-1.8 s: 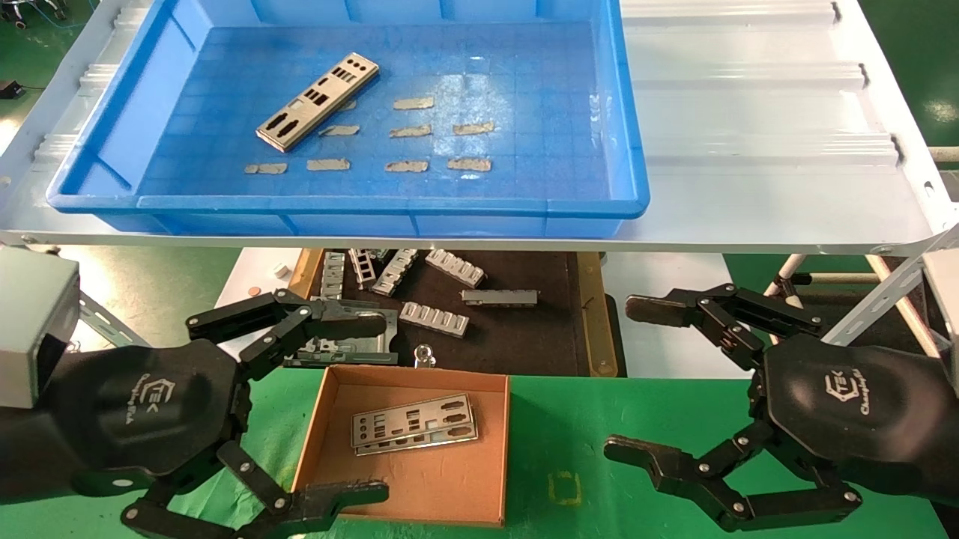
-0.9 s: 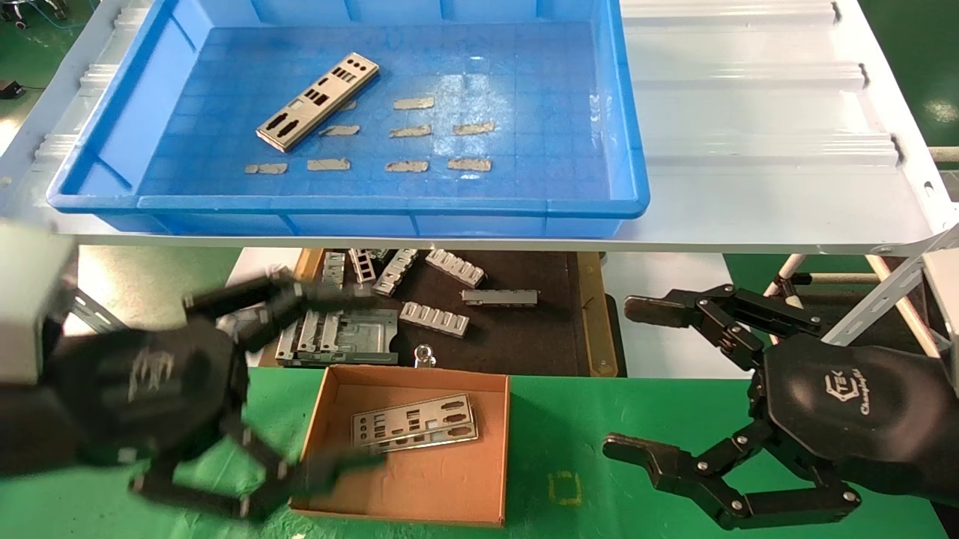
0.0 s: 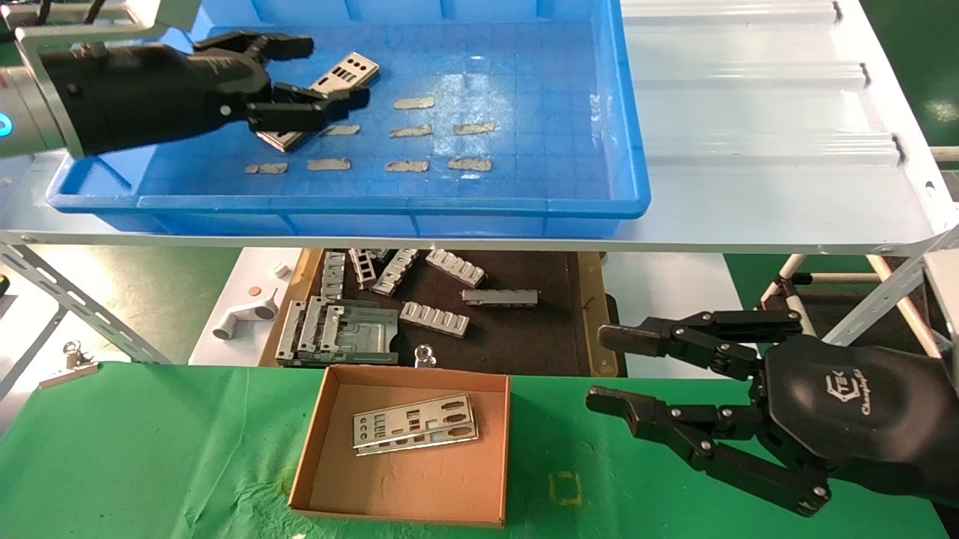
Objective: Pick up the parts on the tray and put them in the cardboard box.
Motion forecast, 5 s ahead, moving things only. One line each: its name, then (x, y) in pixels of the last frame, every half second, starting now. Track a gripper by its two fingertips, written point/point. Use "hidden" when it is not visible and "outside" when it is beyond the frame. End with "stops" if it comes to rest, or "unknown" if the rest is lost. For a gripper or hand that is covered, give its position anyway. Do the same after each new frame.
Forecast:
left gripper: (312, 46)/(369, 97) (304, 60)/(361, 106) (304, 64)/(361, 108) (310, 69)/(358, 106) (318, 69)/(351, 96) (325, 69)/(344, 86) (323, 68)/(341, 85) (306, 66)/(345, 99) (299, 71)/(346, 111) (307, 75)/(343, 105) (319, 87)/(343, 114)
right gripper: (598, 335)/(586, 398) (592, 356)/(589, 374) stops

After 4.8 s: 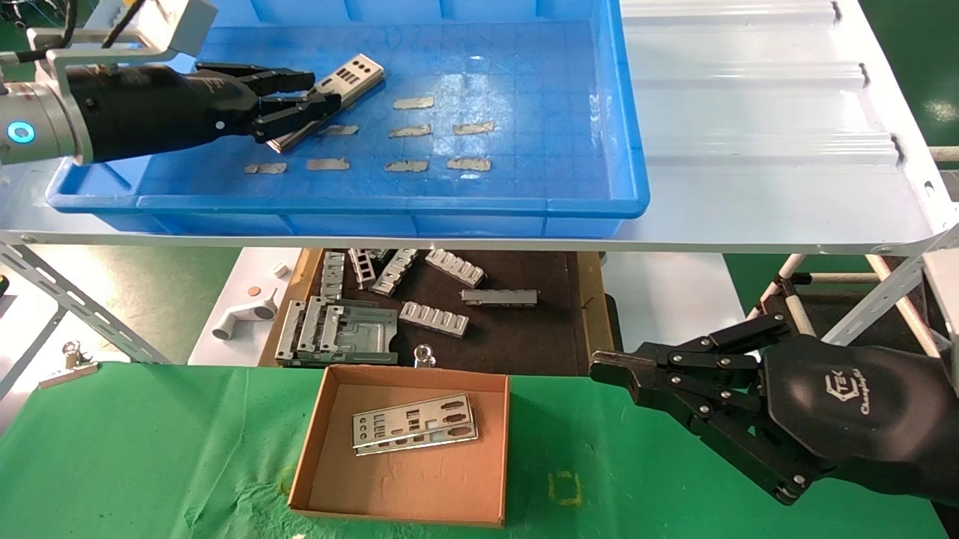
metal I/O shield plate: (325, 102) (333, 127) (341, 151) (359, 286) (389, 447) (399, 431) (402, 432) stops
left gripper: (315, 79)/(342, 100) (326, 102)/(345, 140) (338, 125)/(348, 181) (362, 258)/(355, 319) (392, 418)/(384, 473) (417, 405)/(412, 451) (418, 387)/(418, 453) (419, 370)/(423, 454) (416, 349)/(426, 454) (402, 320)/(424, 451) (394, 320)/(399, 478)
right gripper: (592, 361)/(590, 371) (592, 361)/(590, 371) (592, 361)/(590, 371) (592, 361)/(590, 371) (592, 361)/(590, 371) (592, 359)/(590, 373) (593, 354)/(588, 378) (594, 348)/(587, 384) (599, 338)/(588, 396) (614, 316)/(595, 428) (624, 308)/(603, 443)

